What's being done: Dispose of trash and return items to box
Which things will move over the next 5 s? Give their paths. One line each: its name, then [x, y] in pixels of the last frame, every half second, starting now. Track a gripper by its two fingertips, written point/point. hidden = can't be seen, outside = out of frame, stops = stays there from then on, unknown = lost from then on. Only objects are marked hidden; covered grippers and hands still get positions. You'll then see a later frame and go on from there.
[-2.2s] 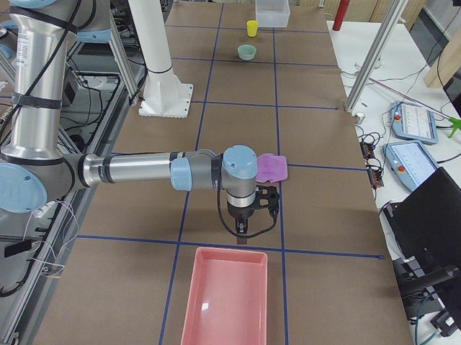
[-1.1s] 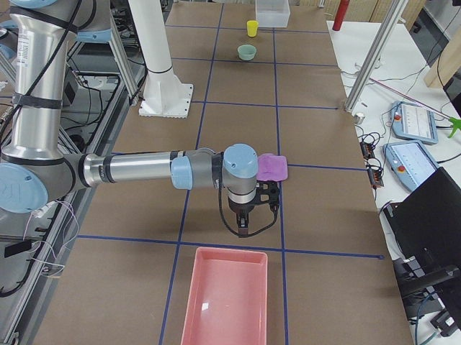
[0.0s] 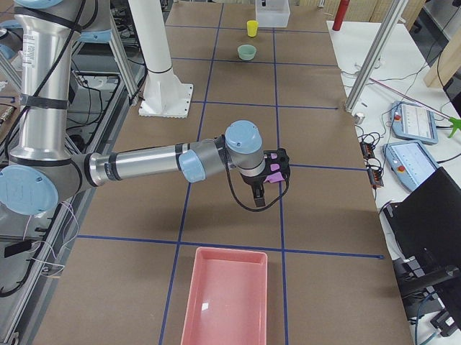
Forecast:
yellow cup: [252, 28] [252, 28] [252, 28] [252, 29] [253, 29] [254, 29] [259, 21] [266, 11] [273, 1] [276, 0] [279, 1]
robot's left gripper: [267, 3]/[263, 9] [260, 17]/[257, 23] [256, 23]/[253, 28] [255, 26]/[251, 31] [253, 29]/[249, 33] [251, 31]/[251, 31] [257, 19]/[256, 19] outside outside [267, 2]/[267, 2] [273, 2]/[273, 2]

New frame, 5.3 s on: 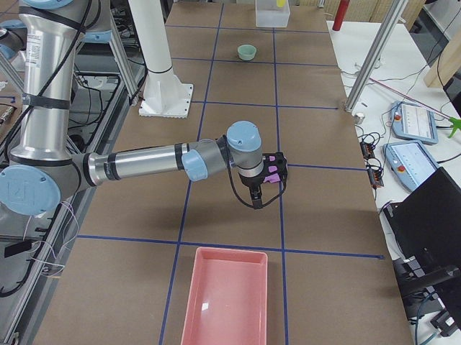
pale green bowl: [246, 52] [246, 52] [246, 52] [246, 52] [246, 52] [246, 52] [247, 52] [249, 49] [251, 47] [254, 40] [260, 22]
robot's left gripper: [278, 2]/[278, 2] [276, 5]/[276, 6] [279, 4]/[276, 6] outside/[283, 0] [273, 6]/[272, 9] [258, 26]/[255, 31] [251, 42]/[247, 48] [255, 51]/[251, 56] [251, 53]/[250, 53] [258, 37]/[258, 37] [266, 12]/[266, 12]

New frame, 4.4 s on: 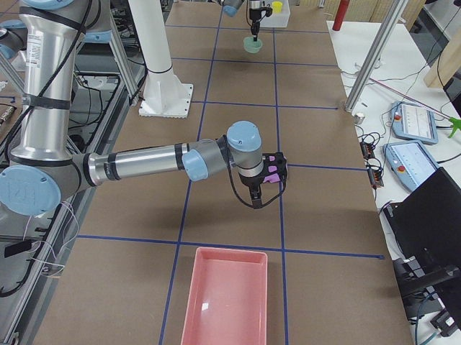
pale green bowl: [252, 45] [258, 27] [264, 10] [268, 1] [269, 3] [269, 8] [268, 12] stops
robot's left gripper: [254, 44]/[254, 44] [265, 20]/[265, 20] [267, 0]/[267, 0] outside [272, 1]/[271, 1] [271, 5]/[271, 6] [278, 0]/[274, 5] outside outside stops
robot's right gripper: [255, 183]/[259, 206] [256, 180]/[260, 202] [259, 170]/[261, 191] [258, 168]/[261, 189] [258, 168]/[261, 189] [258, 168]/[261, 189] [260, 165]/[263, 185] [267, 154]/[267, 173] [268, 146]/[268, 161] [271, 153]/[271, 162] [271, 158]/[271, 158]

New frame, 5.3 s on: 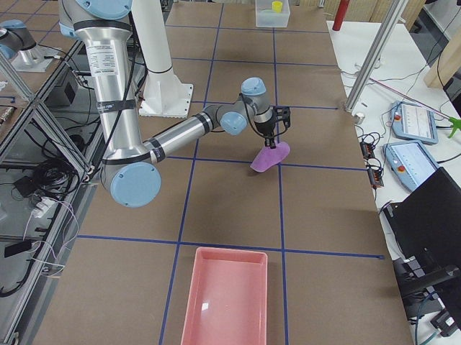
purple cloth: [270, 157] [267, 160] [251, 187] [236, 233] [232, 279] [229, 299] [228, 308] stops
robot's right gripper: [273, 148]/[273, 149] [273, 146]/[273, 146] [254, 172]/[254, 173] [232, 223]/[232, 224] [228, 270]/[229, 271] [232, 300]/[232, 301] [237, 278]/[239, 293] [259, 216]/[261, 242] [245, 211]/[246, 234] [232, 225]/[234, 248] [233, 228]/[235, 251]

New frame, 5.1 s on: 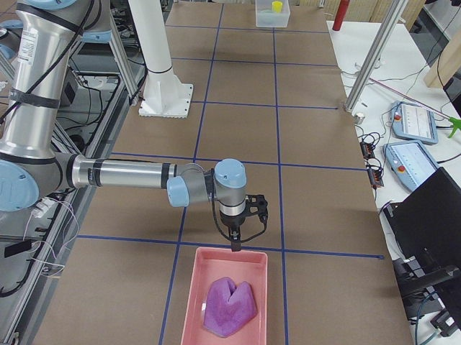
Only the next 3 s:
robot's right gripper: [233, 228]/[236, 250] [237, 221]/[240, 243] [237, 220]/[240, 243] [236, 220]/[240, 243] [236, 216]/[240, 238] stops

